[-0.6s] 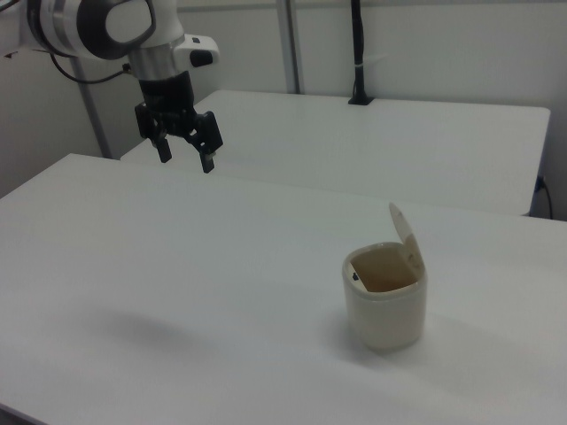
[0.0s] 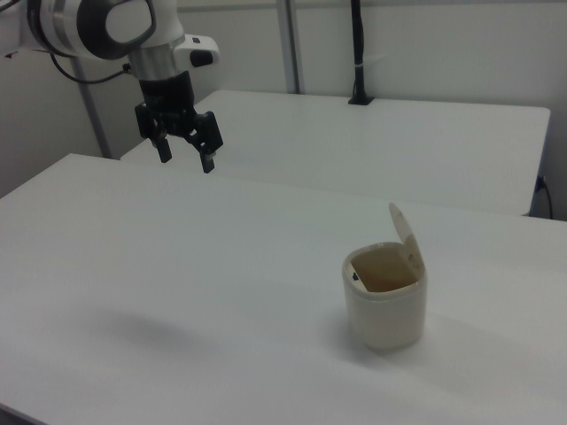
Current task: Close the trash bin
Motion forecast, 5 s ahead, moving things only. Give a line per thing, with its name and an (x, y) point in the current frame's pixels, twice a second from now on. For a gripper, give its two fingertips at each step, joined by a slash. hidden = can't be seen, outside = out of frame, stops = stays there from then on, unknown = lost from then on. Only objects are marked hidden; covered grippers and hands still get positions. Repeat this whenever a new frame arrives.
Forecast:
cream trash bin lid: (407, 241) (407, 241) (407, 241) (407, 241) (407, 241) (407, 241) (407, 241) (400, 249) (390, 259) (384, 266) (384, 267)
gripper: (208, 171)/(169, 162) (202, 174)/(179, 169) (225, 173)/(224, 173) (318, 201)/(317, 201) (355, 213)/(355, 213) (402, 189)/(402, 189) (429, 208)/(429, 208) (402, 228)/(402, 228) (378, 246)/(378, 246) (367, 264)/(367, 264) (367, 263)/(367, 263)

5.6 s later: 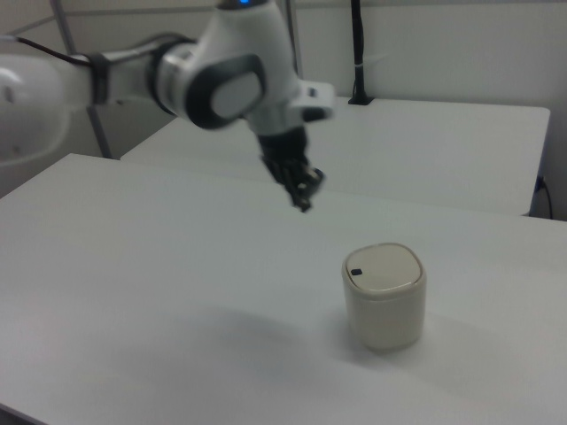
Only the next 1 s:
gripper: (306, 209)/(299, 205) (216, 186)/(180, 173) (194, 182)/(157, 171)

